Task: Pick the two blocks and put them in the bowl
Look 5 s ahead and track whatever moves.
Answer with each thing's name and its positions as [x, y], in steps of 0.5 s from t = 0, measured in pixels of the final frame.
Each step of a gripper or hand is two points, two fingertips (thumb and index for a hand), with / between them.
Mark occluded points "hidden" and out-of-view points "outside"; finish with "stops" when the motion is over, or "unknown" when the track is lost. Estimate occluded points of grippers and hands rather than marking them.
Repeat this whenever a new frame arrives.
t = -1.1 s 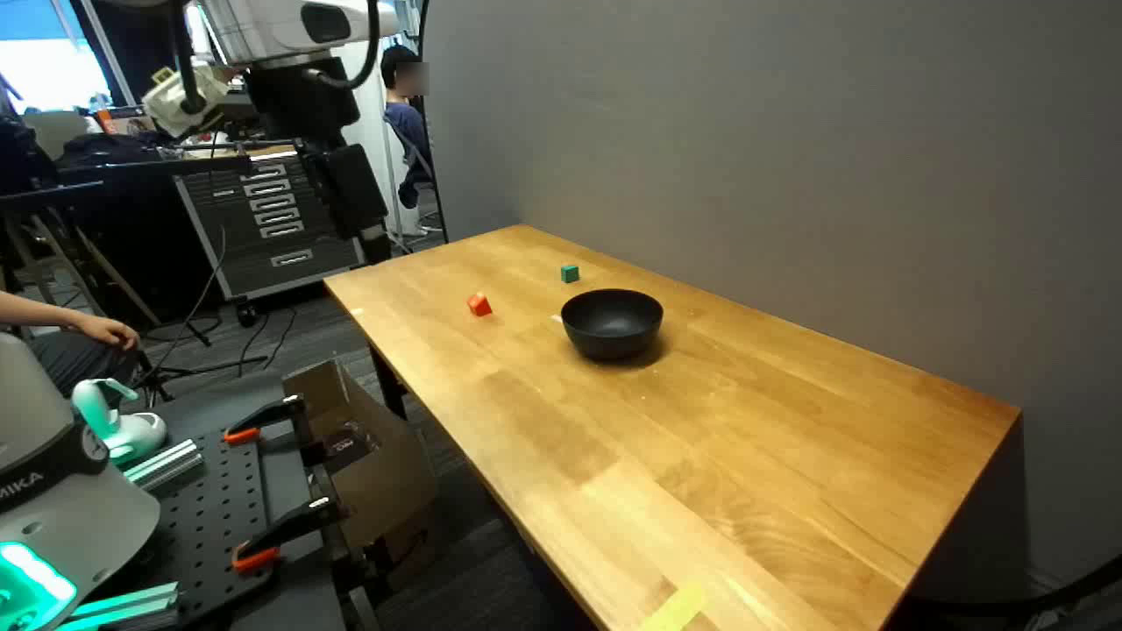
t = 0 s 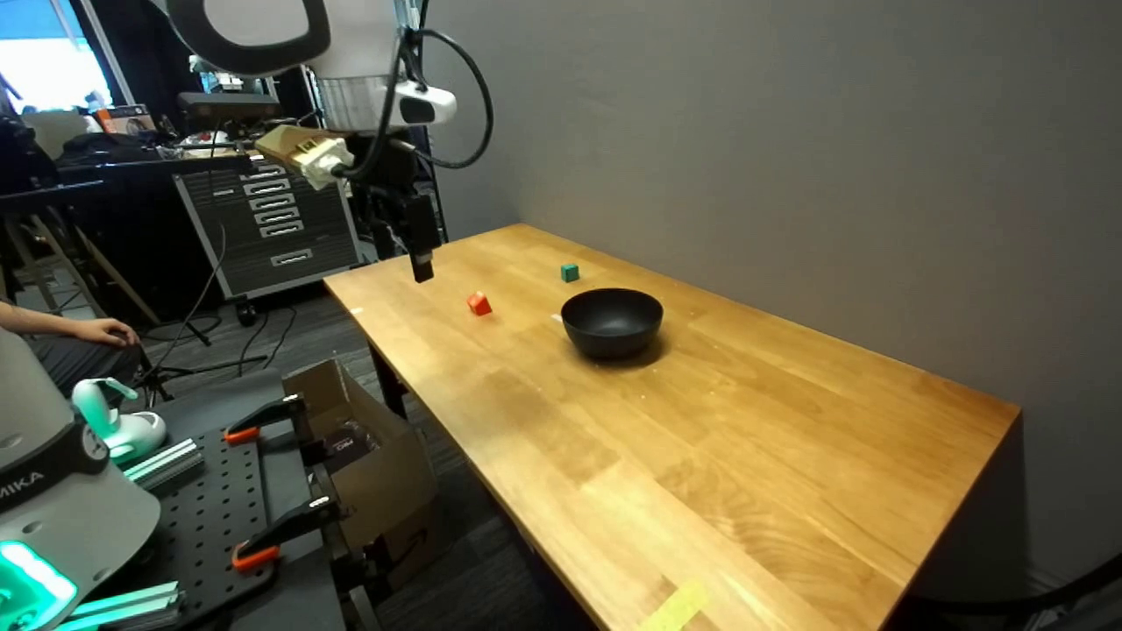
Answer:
red block: [479, 305] [479, 305] [479, 305] [479, 305] [479, 305] [482, 306] [491, 300] [564, 259] [589, 275] [602, 306] [610, 324]
human hand on the left: outside [10, 182]/[33, 198] [33, 179]/[56, 193] outside outside outside outside outside outside outside [65, 141]/[89, 149]
gripper: [425, 279]/[389, 260] [444, 305]/[406, 286] [473, 312]/[437, 297] [498, 318]/[467, 306] [508, 308]/[480, 302] [502, 311]/[482, 308] [504, 303]/[492, 302] [575, 253]/[563, 258] [627, 254]/[608, 262] [580, 274]/[551, 273] [539, 280]/[507, 272]

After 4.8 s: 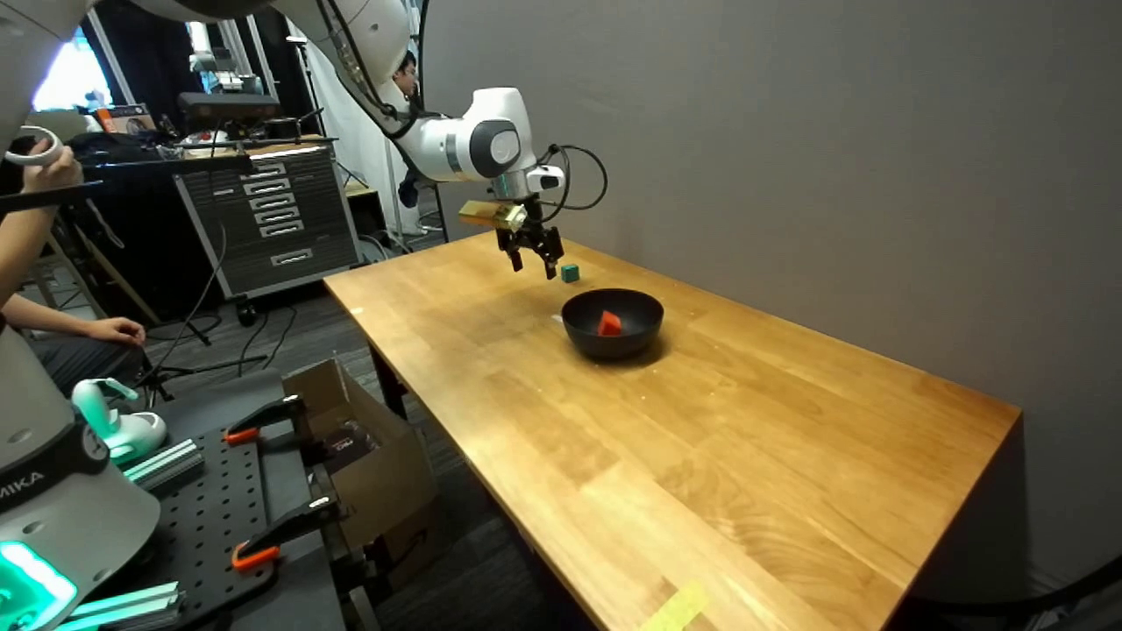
green block: [570, 273] [570, 273] [570, 273] [570, 273] [570, 273] [558, 269] [571, 259] [597, 255] [621, 263] [621, 289] [623, 326]
human hand on the left: [44, 144]/[68, 153] [98, 136]/[120, 143] outside outside outside outside outside outside outside outside outside
gripper: [551, 277]/[520, 270] [542, 288]/[509, 281] [559, 285]/[529, 280] [573, 273]/[544, 268] [585, 274]/[562, 271] [568, 275]/[559, 274] [568, 270]/[558, 272] [614, 254]/[604, 258] [639, 268]/[627, 271] [627, 280]/[616, 281] [632, 277]/[601, 275]

